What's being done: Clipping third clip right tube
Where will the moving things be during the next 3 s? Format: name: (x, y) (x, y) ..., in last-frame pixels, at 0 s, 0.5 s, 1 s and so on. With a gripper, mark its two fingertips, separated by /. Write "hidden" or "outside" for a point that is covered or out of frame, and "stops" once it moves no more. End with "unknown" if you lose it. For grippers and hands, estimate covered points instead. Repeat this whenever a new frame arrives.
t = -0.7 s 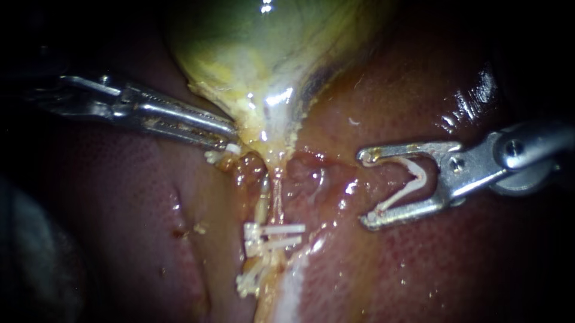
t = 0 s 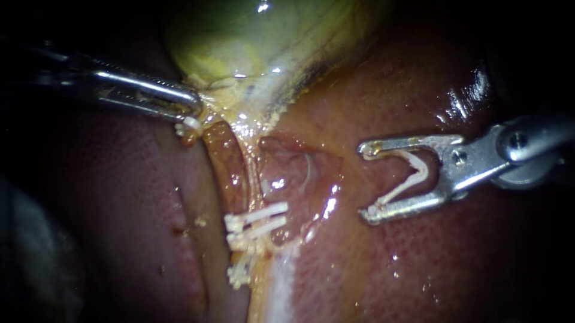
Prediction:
white surgical clip: (402, 177) (352, 169) (302, 170) (264, 167) (249, 154) (242, 144) (245, 146)
right gripper: (359, 148)/(361, 214) (314, 142)/(307, 202) (270, 147)/(257, 199) (232, 148)/(217, 192) (213, 141)/(201, 176) (205, 139)/(197, 156) (207, 144)/(202, 153)

